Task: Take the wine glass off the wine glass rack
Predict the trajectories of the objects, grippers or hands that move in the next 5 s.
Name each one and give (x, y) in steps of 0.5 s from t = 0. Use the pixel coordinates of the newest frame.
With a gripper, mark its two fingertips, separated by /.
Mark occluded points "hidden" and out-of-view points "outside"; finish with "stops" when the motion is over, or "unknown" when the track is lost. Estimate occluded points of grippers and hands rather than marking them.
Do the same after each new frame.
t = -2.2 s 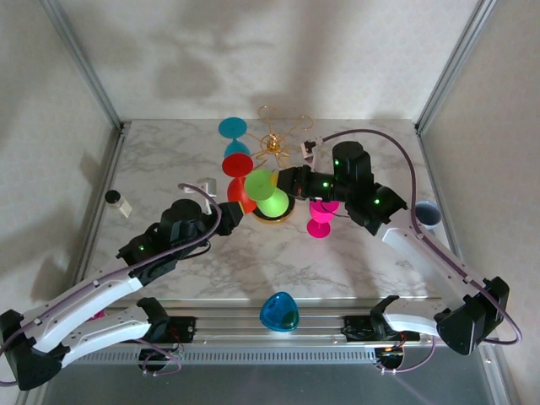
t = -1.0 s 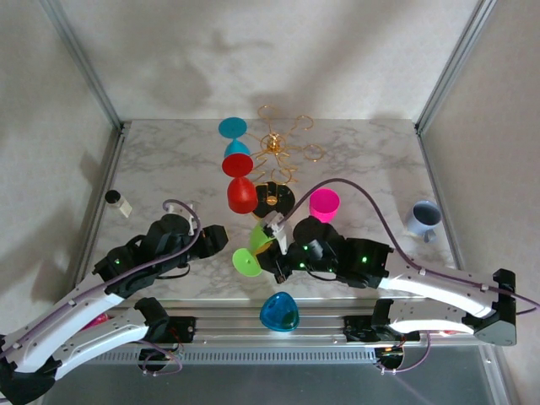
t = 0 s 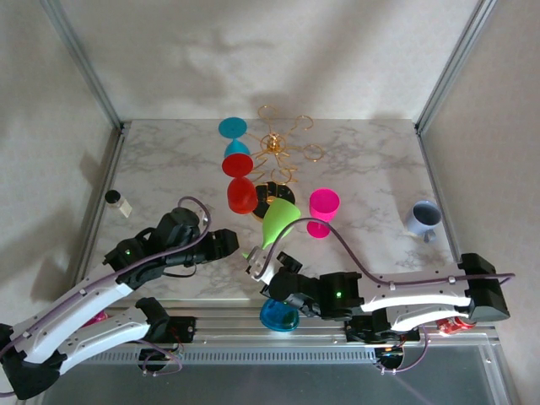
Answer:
robot's left gripper: (223, 245)/(238, 240) (231, 248)/(245, 243) (237, 248)/(249, 242) (242, 245)/(252, 240) (247, 244)/(251, 241) stops
robot's right gripper: (258, 260)/(258, 260) (256, 259)/(256, 259) (254, 255)/(254, 255) (253, 254)/(253, 254) (252, 253)/(252, 253) (253, 254)/(253, 254) (255, 254)/(261, 249) (246, 252)/(255, 242) (256, 228)/(273, 216) (268, 224)/(286, 216) (263, 229)/(275, 224)

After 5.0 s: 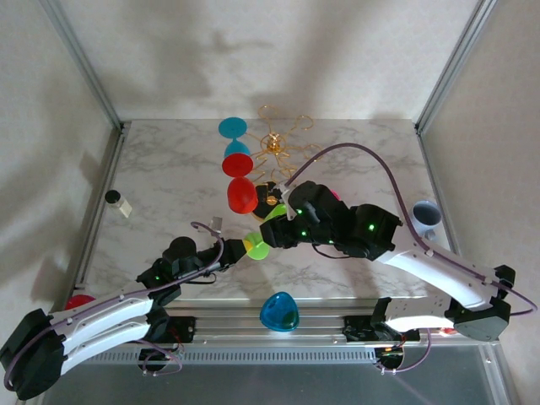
green plastic wine glass: (274, 231) (277, 231) (280, 231) (285, 231) (291, 231) stops
robot's left gripper: (250, 244)/(250, 244) (249, 243)/(249, 242) (237, 240)/(240, 237) (225, 234)/(231, 230) (222, 236)/(229, 233) (222, 237)/(229, 234) (222, 236)/(229, 233) (222, 236)/(229, 233) (222, 234)/(230, 232) (223, 231)/(231, 228) (222, 223)/(230, 220)
robot's right gripper: (263, 229)/(275, 224) (268, 228)/(269, 228) (274, 229)/(274, 228) (277, 232)/(277, 232) (283, 230)/(284, 230) (282, 229)/(282, 229) (280, 229)/(281, 229) (274, 228)/(283, 225) (274, 224)/(285, 220) (279, 218)/(291, 214) (273, 211)/(285, 208)

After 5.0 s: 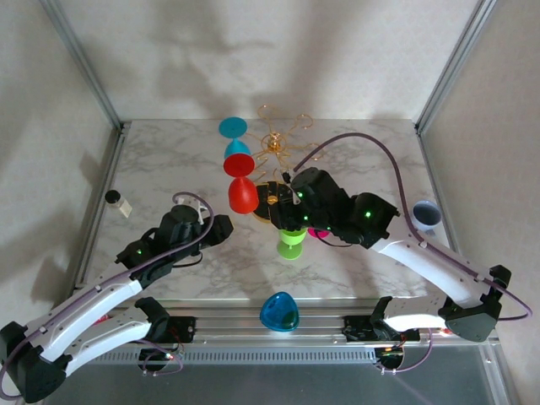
robot's left gripper: (223, 223)/(230, 220) (215, 199)/(226, 194) (200, 190)/(210, 183) (198, 187)/(208, 180) (198, 182)/(207, 175) (197, 181)/(206, 175) (196, 182)/(205, 175) (196, 182)/(205, 175) (195, 181)/(205, 175) (196, 178)/(206, 171) (207, 172)/(214, 165)
robot's right gripper: (273, 211)/(286, 208) (259, 178)/(273, 177) (247, 165)/(261, 166) (244, 163)/(257, 164) (243, 162)/(256, 163) (243, 162)/(255, 163) (243, 163)/(252, 164) (246, 164)/(252, 164) (249, 163)/(249, 163) (247, 163)/(251, 163) (244, 162)/(253, 163)

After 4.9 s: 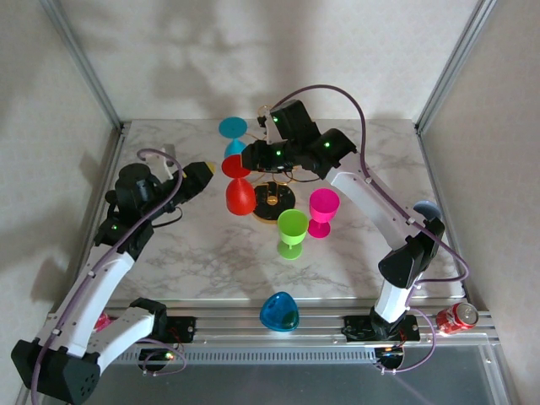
red plastic wine glass: (239, 186) (240, 186) (240, 186) (240, 186) (240, 185) (236, 176) (237, 172) stops
robot's left gripper: (205, 173)/(213, 166) (216, 170)/(222, 164) (219, 170)/(225, 164) (222, 168)/(226, 164) (225, 166)/(227, 163) (226, 162)/(226, 162) (228, 158)/(228, 158) (228, 154)/(228, 154) (229, 153)/(229, 152) stops
robot's right gripper: (244, 162)/(253, 163) (242, 161)/(254, 162) (243, 159)/(258, 161) (246, 157)/(260, 158) (249, 155)/(263, 157) (251, 156)/(265, 157) (254, 151)/(268, 153) stops

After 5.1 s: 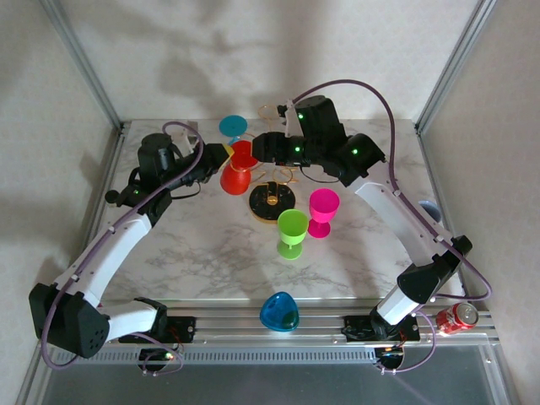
red plastic wine glass: (239, 168) (239, 166) (239, 165) (239, 162) (239, 157) (231, 154) (211, 165) (195, 187) (181, 207) (178, 213) (195, 222)
robot's left gripper: (232, 151)/(232, 151) (234, 148)/(234, 148) (236, 147)/(237, 147) (238, 144)/(238, 144) (236, 140)/(236, 140) (221, 138)/(222, 138) (202, 150)/(202, 150) (191, 175)/(191, 175) (183, 192)/(184, 191) (191, 203)/(192, 203) (221, 216)/(221, 216)
robot's right gripper: (253, 150)/(267, 151) (253, 150)/(267, 151) (254, 151)/(268, 153) (255, 151)/(269, 153) (255, 151)/(269, 153) (256, 151)/(270, 153) (256, 150)/(270, 152) (257, 146)/(271, 147) (250, 158)/(264, 157) (242, 168)/(257, 165) (243, 171)/(257, 168)

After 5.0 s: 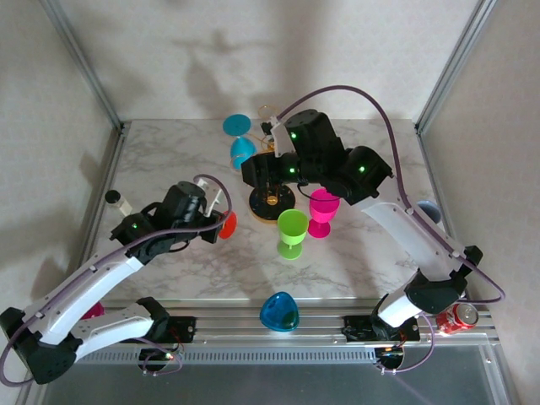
red plastic wine glass: (195, 222) (202, 218) (197, 210) (189, 201) (182, 200) (184, 203) (192, 207) (196, 210) stops
robot's left gripper: (221, 216)/(222, 216) (232, 228)/(232, 228) (228, 223)/(228, 223) (222, 220)/(223, 220) (215, 225)/(216, 225) (211, 231)/(212, 232) (217, 239)/(217, 240) (214, 244)/(214, 245) (208, 243)/(208, 244) stops
robot's right gripper: (243, 171)/(257, 168) (243, 173)/(257, 169) (242, 172)/(256, 169) (241, 172)/(256, 168) (233, 168)/(247, 164) (220, 170)/(234, 164) (203, 184)/(216, 175) (195, 191)/(208, 181) (186, 199)/(201, 185) (179, 212)/(193, 196) (179, 219)/(190, 203)

